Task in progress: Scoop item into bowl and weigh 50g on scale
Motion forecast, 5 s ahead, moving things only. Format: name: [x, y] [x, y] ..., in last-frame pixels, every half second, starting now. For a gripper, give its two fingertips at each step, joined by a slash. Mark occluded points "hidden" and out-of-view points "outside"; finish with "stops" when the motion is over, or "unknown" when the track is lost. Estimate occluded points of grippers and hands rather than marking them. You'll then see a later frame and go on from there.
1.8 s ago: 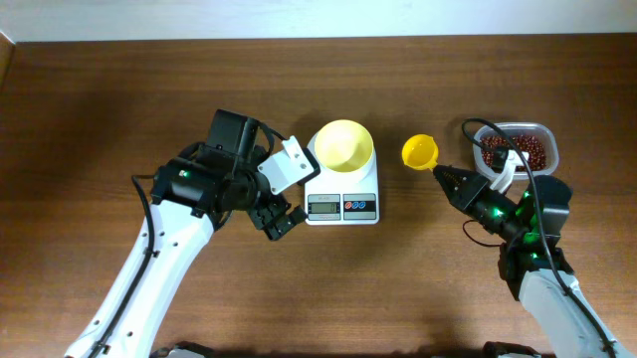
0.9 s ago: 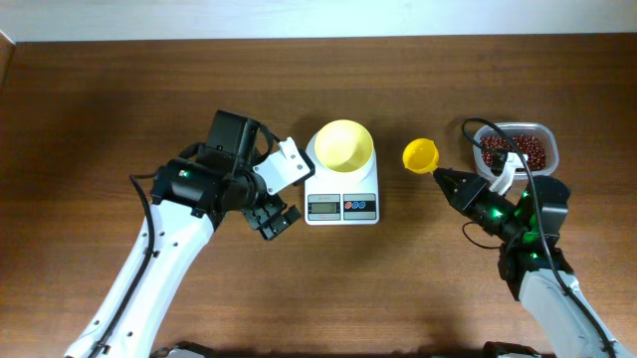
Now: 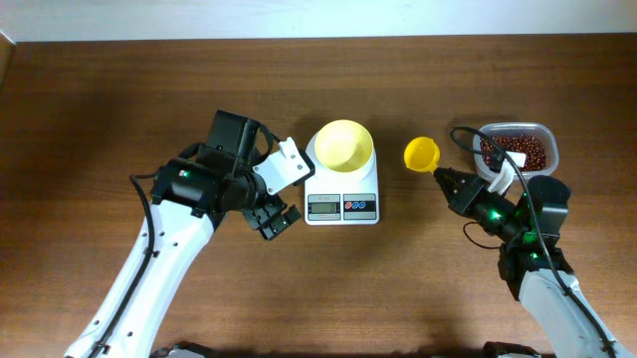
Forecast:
yellow measuring scoop: [425, 158] [428, 146] [429, 141] [429, 141] [438, 139] [453, 136] [469, 133] [490, 136] [505, 137] [516, 140] [526, 144]
robot's left gripper: [268, 175]/[296, 218] [268, 175]/[296, 218] [248, 179]/[273, 221] [241, 173]/[264, 219] stops
robot's right gripper: [438, 171]/[438, 171] [442, 157]/[443, 157] [442, 157]/[443, 157] [442, 157]/[443, 157] [439, 160]/[439, 160] [457, 157]/[457, 157] [478, 139]/[478, 139] [488, 166]/[488, 166] [505, 151]/[505, 151] [526, 145]/[526, 145] [539, 151]/[539, 151]

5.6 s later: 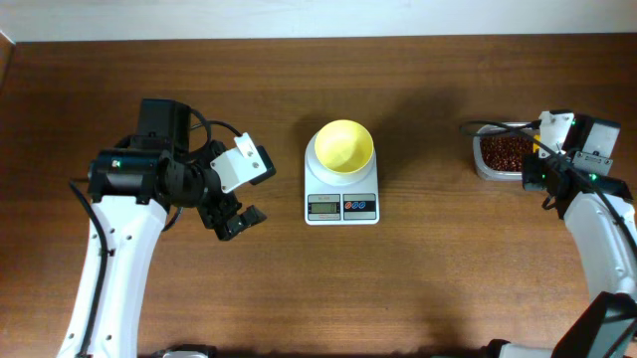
yellow measuring scoop: [538, 148] [531, 150] [525, 151] [519, 152] [513, 154] [509, 155] [507, 155] [506, 155] [505, 155] [506, 157] [514, 159]
robot's right gripper: [542, 159]/[542, 159] [532, 162]/[533, 162] [521, 165]/[521, 165] [511, 167]/[511, 167] [511, 170]/[511, 170] [507, 168]/[507, 168] [507, 168]/[507, 168] [503, 169]/[503, 169] [503, 168]/[503, 168] [510, 170]/[510, 170] [521, 175]/[521, 175]

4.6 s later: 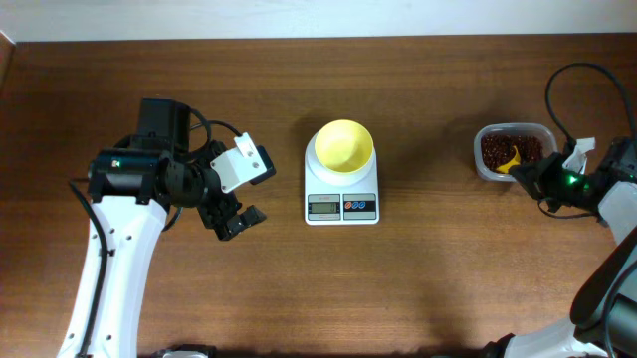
yellow measuring scoop: [507, 157] [516, 159] [515, 158] [529, 157] [527, 152] [525, 148] [485, 147] [446, 146] [411, 143] [384, 138] [363, 131]
robot's right gripper: [511, 171]/[511, 171] [522, 175]/[522, 175] [521, 172]/[521, 172] [537, 171]/[537, 171] [536, 167]/[536, 167] [534, 163]/[534, 163] [518, 158]/[518, 158] [469, 155]/[469, 155] [423, 154]/[423, 154] [396, 152]/[396, 152] [381, 142]/[381, 142]

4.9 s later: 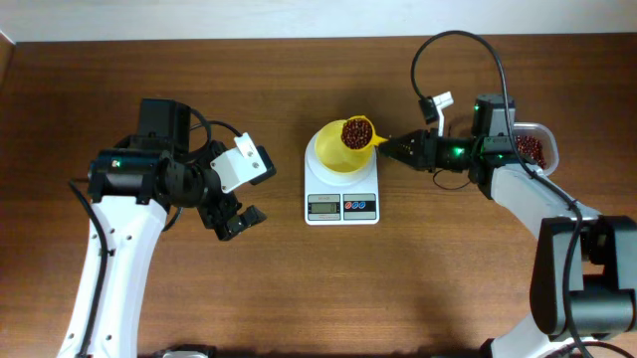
yellow measuring scoop: [362, 134] [364, 123] [367, 118] [365, 118] [365, 118] [366, 117] [366, 117] [363, 120] [357, 124] stops
robot's right gripper: [380, 147]/[380, 147] [383, 137]/[383, 137] [384, 134]/[384, 134] [386, 133]/[386, 133] [381, 133]/[381, 133] [382, 133]/[382, 133] [382, 133]/[382, 133] [382, 133]/[382, 133] [373, 140]/[373, 140] stops

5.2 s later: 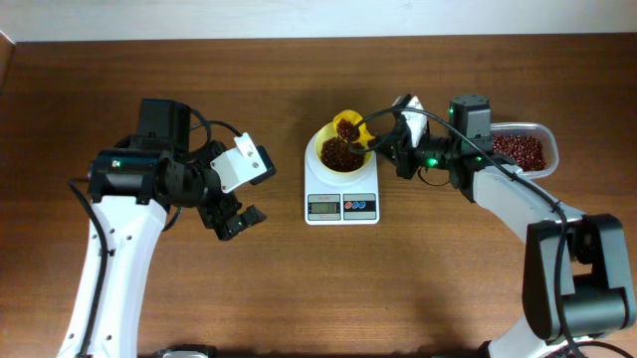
yellow measuring scoop: [352, 128] [352, 130] [351, 131] [352, 134] [354, 135] [355, 132] [356, 128] [356, 127] [350, 133] [484, 116] [457, 111]
robot's right gripper: [370, 143]/[370, 142] [369, 145]/[370, 144] [366, 147]/[366, 147] [369, 152]/[369, 152] [367, 150]/[367, 150] [371, 143]/[371, 142] [370, 143]/[370, 143] [370, 143]/[371, 143] [366, 147]/[366, 147] [495, 135]/[495, 135] [543, 150]/[543, 150]

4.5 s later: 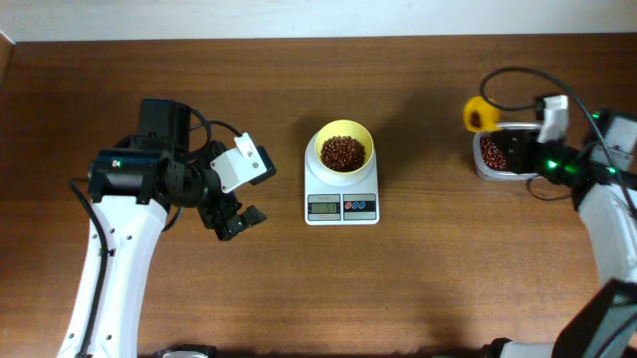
yellow measuring scoop: [484, 116] [457, 111] [409, 115] [348, 140] [348, 146] [340, 150] [341, 147] [349, 128] [398, 110] [513, 124] [520, 145]
robot's right gripper: [495, 135]/[495, 135] [543, 150]/[543, 150] [407, 139]/[407, 139] [367, 154]/[367, 154] [365, 162]/[365, 162] [351, 167]/[351, 167] [363, 159]/[363, 159] [366, 142]/[366, 142] [398, 115]/[398, 115] [521, 153]/[521, 153] [547, 144]/[547, 144]

